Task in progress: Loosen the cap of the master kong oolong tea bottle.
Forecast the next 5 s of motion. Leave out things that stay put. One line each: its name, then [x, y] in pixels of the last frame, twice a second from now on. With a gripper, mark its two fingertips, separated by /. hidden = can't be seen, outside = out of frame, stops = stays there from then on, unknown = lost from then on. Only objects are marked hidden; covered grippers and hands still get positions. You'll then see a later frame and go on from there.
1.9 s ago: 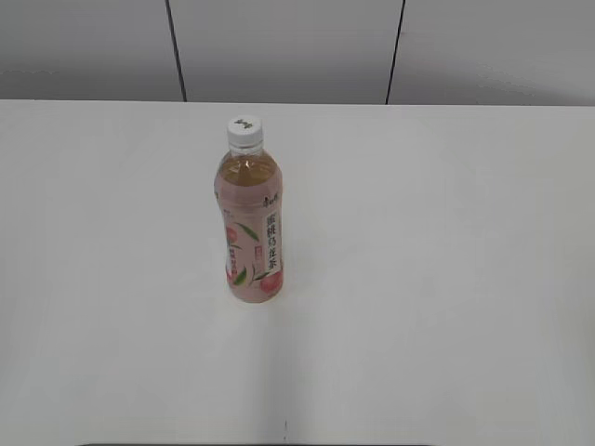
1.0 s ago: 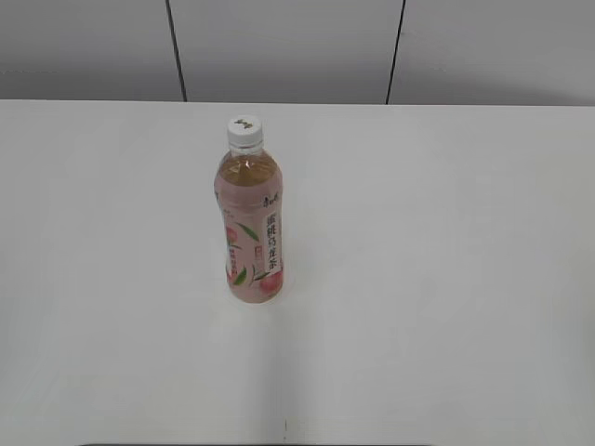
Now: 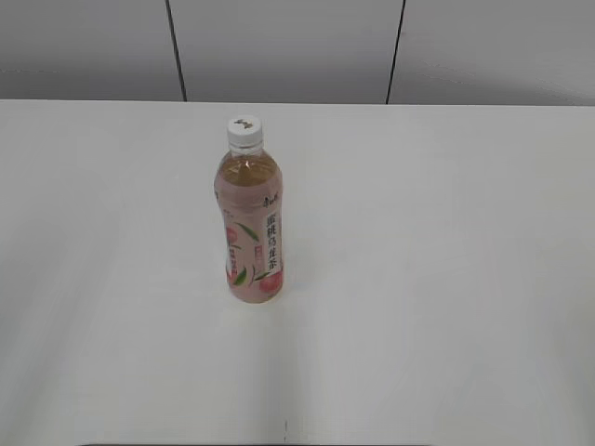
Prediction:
robot's left gripper: outside outside outside outside outside/[35, 150] [135, 186]/[174, 217] [186, 215]/[220, 244] [204, 253]/[238, 284] [212, 222]/[250, 253] [243, 190]/[280, 219] [258, 196]/[283, 217]

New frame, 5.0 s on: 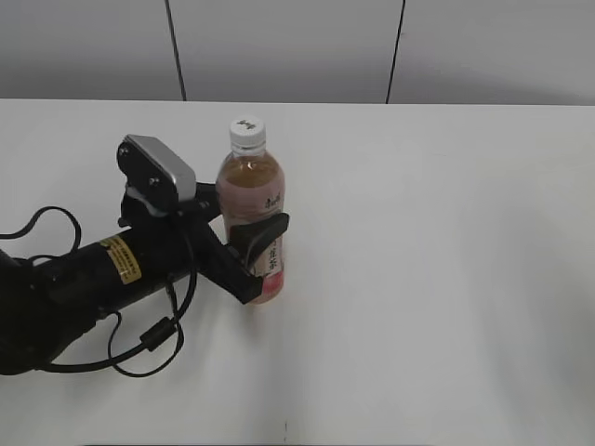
pink oolong tea bottle: [253, 220] [265, 229] [277, 228] [276, 226] [277, 222] [277, 221] [278, 221] [278, 221] [278, 221] [280, 220] [273, 227]
white bottle cap: [247, 131] [263, 144] [287, 147] [290, 145] [292, 141] [294, 142] [296, 144] [297, 145] [297, 146] [300, 146] [316, 157]
robot's left gripper: [258, 196]/[283, 217] [272, 206]/[295, 230] [284, 205]/[305, 232] stops
robot's right gripper: outside [543, 142]/[576, 145] [451, 139]/[485, 133] [328, 93]/[371, 94] [306, 102]/[351, 112] [277, 115]/[323, 141] [272, 130]/[317, 157] [274, 130]/[317, 155] [281, 140]/[311, 158] [291, 143]/[321, 156] [298, 148]/[326, 151]

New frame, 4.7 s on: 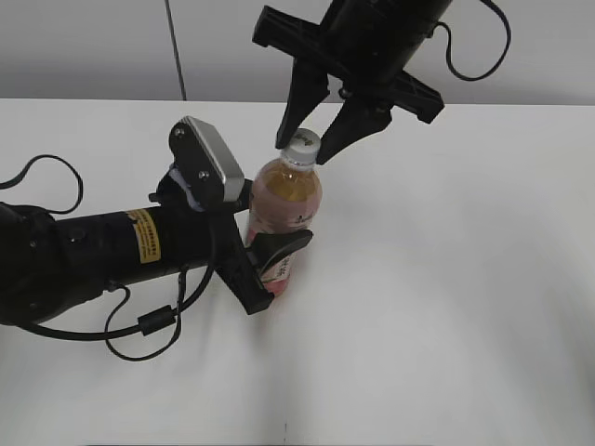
pink oolong tea bottle: [281, 219] [268, 232] [262, 236] [269, 216] [268, 213] [267, 211] stops
white bottle cap: [301, 146] [325, 163] [333, 168] [310, 137] [307, 132] [305, 129] stops
robot's left gripper: [284, 201]/[304, 230] [284, 203]/[303, 233] [276, 217]/[295, 245] [280, 193]/[301, 220] [278, 189]/[299, 216] stops
robot's right gripper: [293, 144]/[323, 155] [318, 150]/[342, 147] [330, 151]/[345, 143] [309, 61]/[333, 60] [285, 69]/[326, 73] [291, 112]/[331, 115] [282, 115]/[320, 120] [288, 116]/[326, 119] [289, 117]/[326, 120] [280, 127]/[316, 132] [288, 132]/[311, 129]

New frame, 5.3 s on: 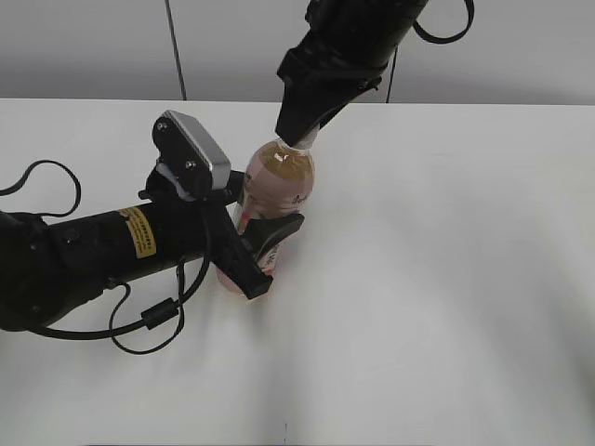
pink oolong tea bottle: [268, 208] [267, 209] [267, 209] [267, 208] [271, 205] [273, 198] [263, 204] [251, 204] [249, 195] [260, 193] [262, 201]
white bottle cap: [301, 129] [297, 128] [298, 125] [300, 115] [320, 78] [373, 58] [411, 153] [454, 220] [450, 245] [447, 246] [447, 255]
robot's left gripper: [277, 186]/[298, 212] [276, 187]/[298, 213] [276, 188]/[298, 214] [276, 188]/[298, 214] [277, 187]/[299, 213] [283, 160]/[307, 186] [267, 192]/[290, 216] [254, 184]/[280, 204] [254, 172]/[280, 191] [265, 172]/[290, 190] [266, 183]/[290, 203]
robot's right gripper: [291, 135]/[307, 126] [300, 141]/[296, 120] [309, 141]/[286, 120] [311, 135]/[283, 125] [310, 102]/[282, 91] [395, 61]/[385, 36] [409, 190]/[422, 178] [451, 239]/[467, 232] [440, 254]/[457, 248] [438, 254]/[455, 248] [428, 263]/[456, 254]

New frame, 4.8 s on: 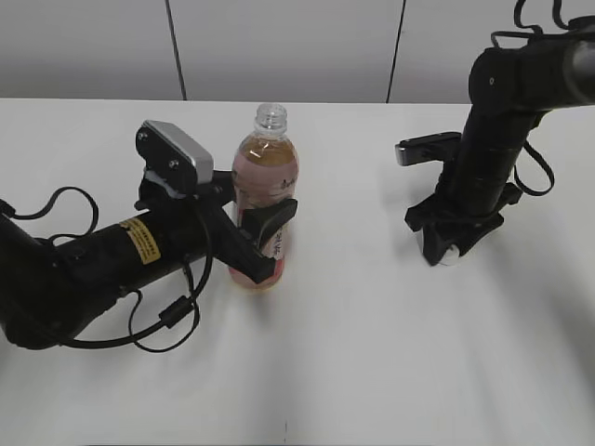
pink oolong tea bottle: [263, 200] [260, 205] [252, 211] stops
robot's left gripper: [267, 181]/[292, 201] [263, 188]/[288, 208] [255, 194]/[282, 214] [245, 198]/[279, 224] [223, 224]/[259, 250] [154, 205]/[197, 227] [125, 161]/[174, 179] outside outside stops
robot's right gripper: [433, 260]/[456, 252] [424, 263]/[453, 254] [424, 263]/[453, 255] [422, 263]/[452, 255] [422, 251]/[457, 241] [433, 223]/[473, 214] [460, 190]/[509, 185] [576, 227]/outside outside outside outside

